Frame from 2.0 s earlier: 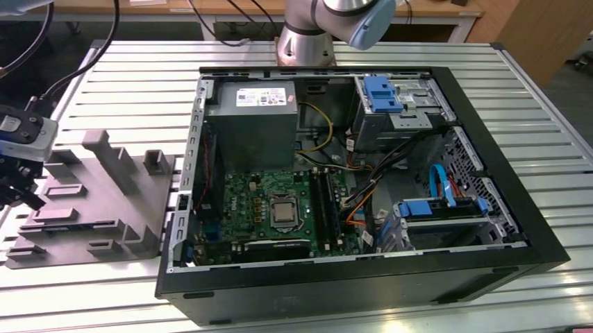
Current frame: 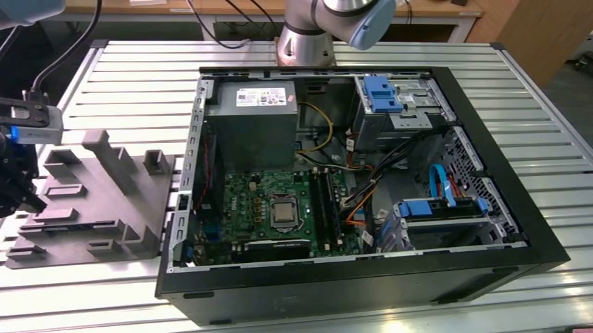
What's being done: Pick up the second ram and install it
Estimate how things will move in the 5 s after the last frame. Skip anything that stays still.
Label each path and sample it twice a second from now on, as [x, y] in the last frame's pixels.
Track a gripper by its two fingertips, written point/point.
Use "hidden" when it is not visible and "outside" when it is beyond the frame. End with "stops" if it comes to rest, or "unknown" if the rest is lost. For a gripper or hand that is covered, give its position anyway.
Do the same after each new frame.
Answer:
gripper: [42, 217]/[42, 217] [42, 217]/[42, 217] [44, 217]/[44, 218] [47, 218]/[47, 219] [52, 219]/[51, 219] [56, 221]/[56, 221] [59, 223]/[59, 223] [62, 224]/[62, 224] [65, 225]/[65, 225] stops

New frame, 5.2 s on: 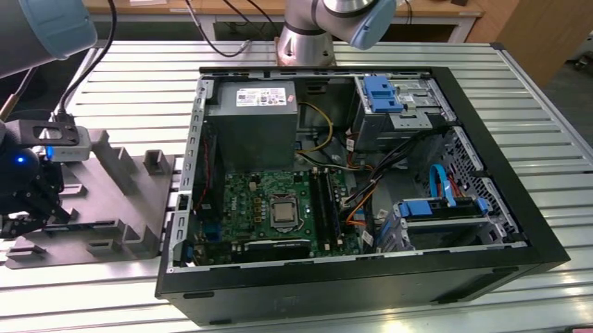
gripper: [67, 227]/[67, 228] [70, 222]/[65, 234] [71, 219]/[64, 236] [71, 220]/[64, 236] stops

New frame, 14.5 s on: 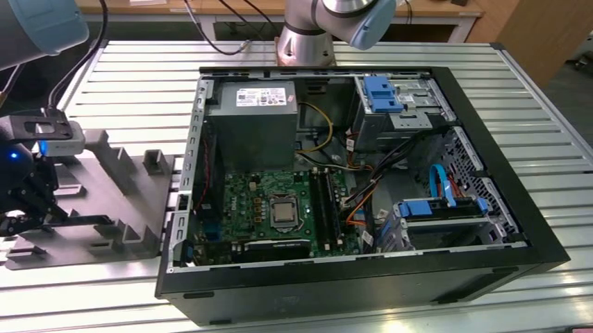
RAM stick: [61, 222] [57, 217] [51, 211] [44, 204] [35, 195] [26, 186] [18, 176] [11, 163] [5, 151] [0, 141] [0, 139]
gripper: [64, 226]/[63, 227] [59, 222]/[59, 223] [52, 216]/[51, 217] [43, 209]/[42, 210] [33, 201]/[32, 202] [21, 192]/[21, 193] [9, 182]/[8, 183] outside outside outside outside

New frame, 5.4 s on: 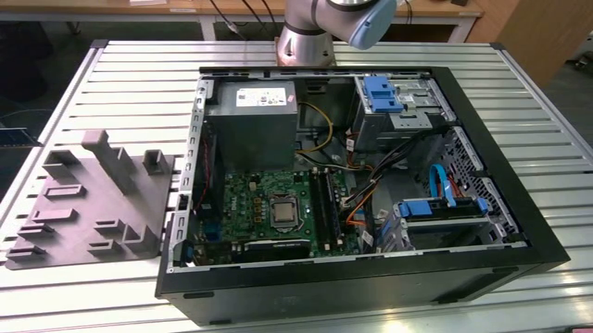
RAM stick: [0, 139] [0, 138] [0, 137] [10, 135] [24, 134] [40, 134] [60, 134] [81, 133] [102, 132] [121, 132] [132, 132]
gripper: outside outside outside outside [12, 138]/[12, 139] [32, 137]/[31, 138] [52, 137]/[52, 138] [75, 136]/[75, 137] [97, 136]/[97, 137] [119, 135]/[119, 136] [140, 135]/[140, 136]

